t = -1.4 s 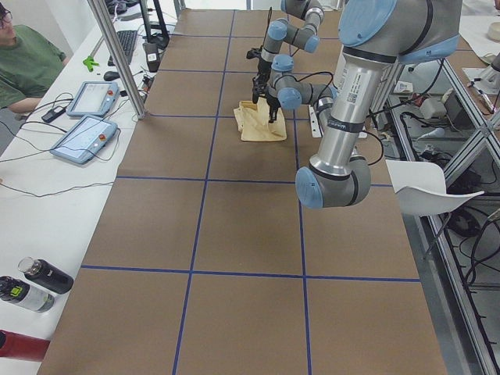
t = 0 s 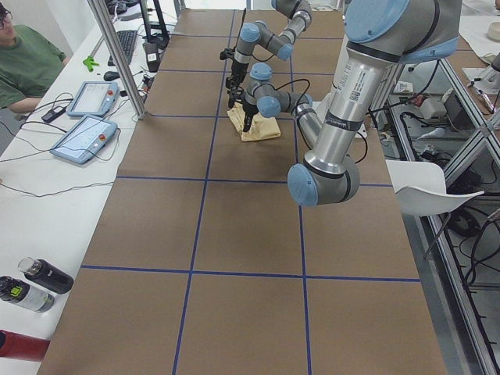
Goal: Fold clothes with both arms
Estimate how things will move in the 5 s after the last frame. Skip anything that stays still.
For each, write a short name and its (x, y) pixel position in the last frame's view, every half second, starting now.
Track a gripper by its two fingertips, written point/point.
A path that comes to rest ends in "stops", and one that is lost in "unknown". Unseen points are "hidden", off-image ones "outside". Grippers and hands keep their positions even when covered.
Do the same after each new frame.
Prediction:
robot's left gripper: (245, 132)/(246, 125) (229, 134)/(237, 120) stops
robot's right gripper: (229, 94)/(234, 91) (234, 97)/(243, 91) (253, 109)/(256, 99) (257, 114)/(256, 102) (252, 117)/(251, 105) (230, 118)/(231, 106) (216, 115)/(218, 103) (224, 111)/(226, 99) (245, 113)/(247, 101) (238, 118)/(241, 107) (215, 118)/(219, 108)

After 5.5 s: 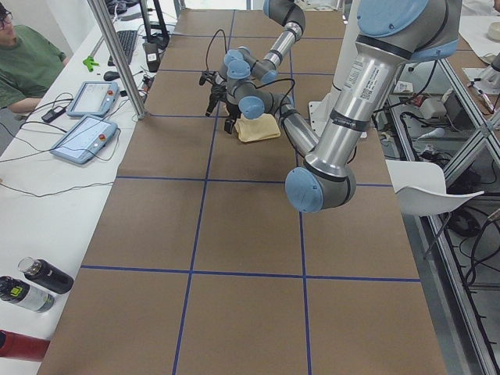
robot's left gripper: (229, 133)/(238, 119) (228, 134)/(236, 120) (225, 140)/(235, 126) (217, 150)/(230, 136) (212, 182)/(227, 166) (206, 234)/(219, 212) (229, 265)/(239, 238) (236, 274)/(244, 246) (251, 280)/(255, 251) (249, 268)/(253, 240) (248, 265)/(252, 237)
robot's right gripper: (207, 115)/(212, 106) (214, 89)/(218, 79) (230, 48)/(230, 40) (248, 19)/(245, 11) (262, 11)/(260, 4) stops

